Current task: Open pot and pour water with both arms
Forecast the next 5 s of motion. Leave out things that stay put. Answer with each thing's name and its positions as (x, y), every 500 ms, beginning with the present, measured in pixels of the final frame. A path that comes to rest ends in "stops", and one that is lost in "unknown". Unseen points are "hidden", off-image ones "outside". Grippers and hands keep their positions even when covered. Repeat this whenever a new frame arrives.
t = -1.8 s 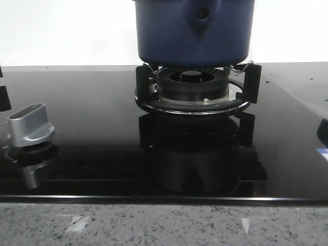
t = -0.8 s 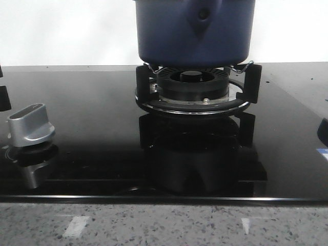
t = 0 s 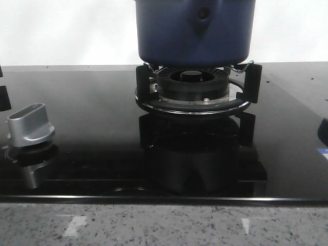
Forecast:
blue bowl: hidden (327, 61) (319, 15) hidden hidden hidden hidden hidden hidden hidden hidden

